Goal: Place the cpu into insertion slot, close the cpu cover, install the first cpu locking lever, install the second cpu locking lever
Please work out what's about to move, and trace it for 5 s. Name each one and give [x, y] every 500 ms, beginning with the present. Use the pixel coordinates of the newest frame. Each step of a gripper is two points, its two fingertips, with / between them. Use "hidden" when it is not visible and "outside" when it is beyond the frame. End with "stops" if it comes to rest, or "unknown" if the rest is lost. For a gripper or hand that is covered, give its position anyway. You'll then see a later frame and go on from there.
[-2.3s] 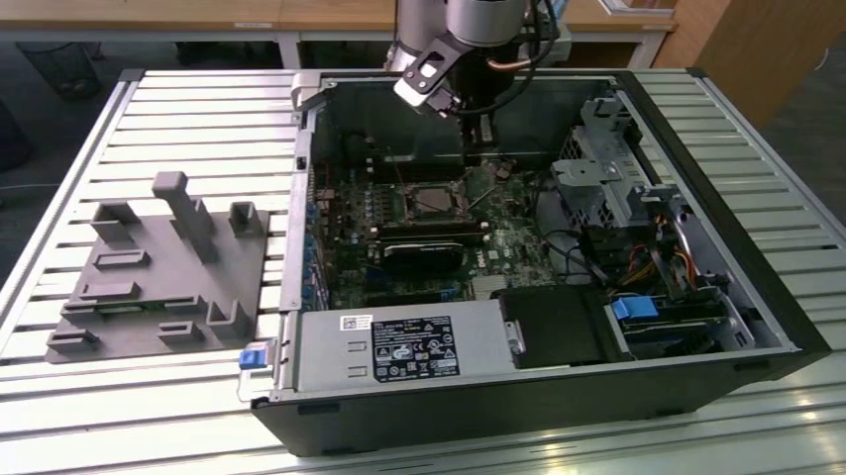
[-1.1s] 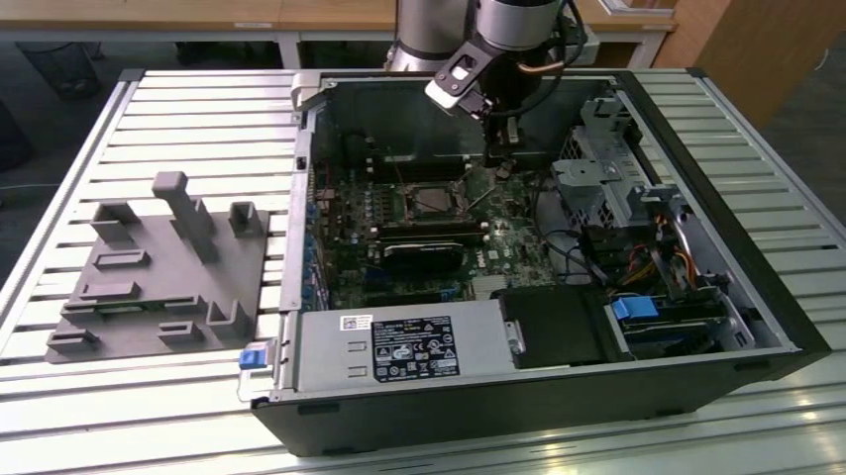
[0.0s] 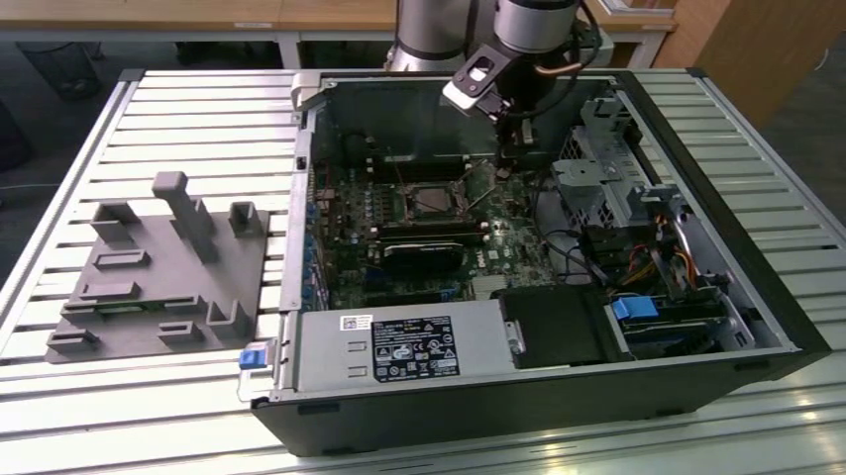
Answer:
metal CPU socket cover: [478, 189] [478, 189] [478, 189] [477, 188] [473, 186] [468, 184] [463, 183] [457, 183] [452, 184] [448, 185] [445, 187]
gripper: [512, 187]/[512, 187] [516, 188]/[516, 188] [517, 190]/[516, 190] [515, 193]/[515, 193] [507, 194]/[507, 194] [497, 196]/[497, 195] [487, 197]/[487, 197] [479, 199]/[479, 199] [473, 201]/[473, 201] [468, 203]/[467, 203] [461, 206]/[461, 206]

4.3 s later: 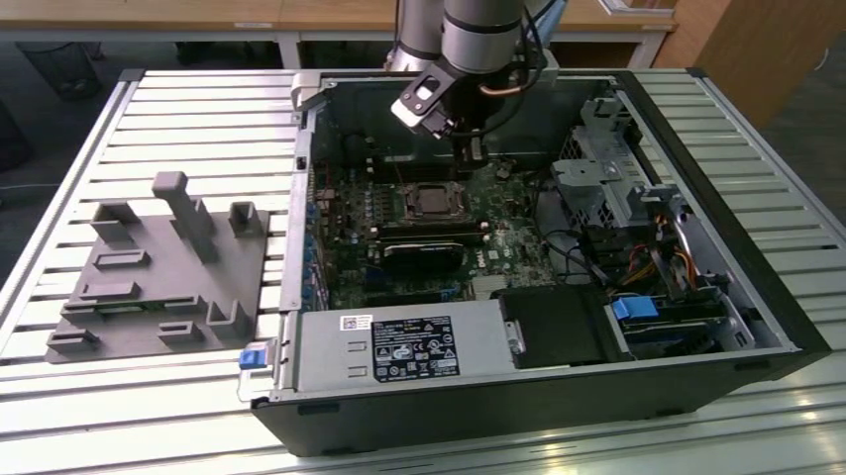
metal CPU socket cover: [449, 185] [446, 186] [444, 187] [443, 188] [442, 188] [440, 191] [438, 192] [436, 195] stops
gripper: [470, 202]/[470, 202] [463, 205]/[463, 205] [460, 209]/[460, 208] [459, 210]/[459, 210] [456, 211]/[456, 210] [454, 211]/[454, 211] [453, 212]/[453, 211] [450, 212]/[450, 212] [445, 214]/[445, 213] [438, 216]/[438, 216] [432, 219]/[432, 218]

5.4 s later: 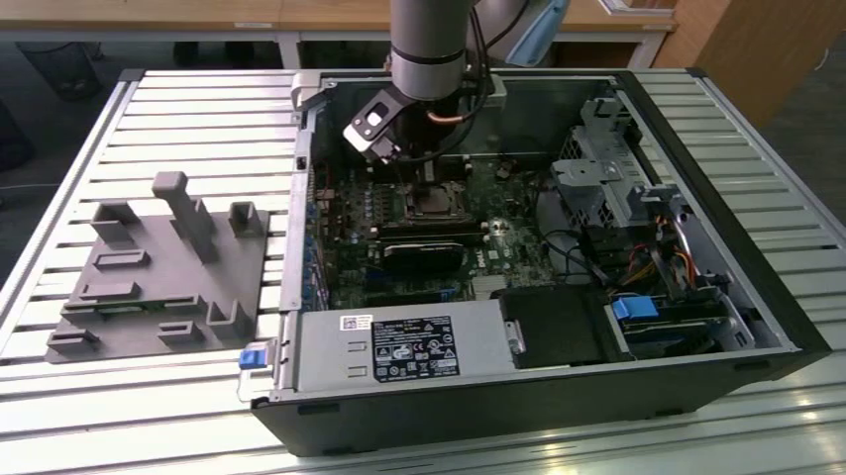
gripper: [430, 221]/[430, 221] [429, 223]/[429, 223] [429, 224]/[429, 224] [429, 223]/[429, 222] [430, 219]/[430, 219] [436, 219]/[436, 218] [443, 218]/[443, 218] [448, 217]/[448, 217] stops

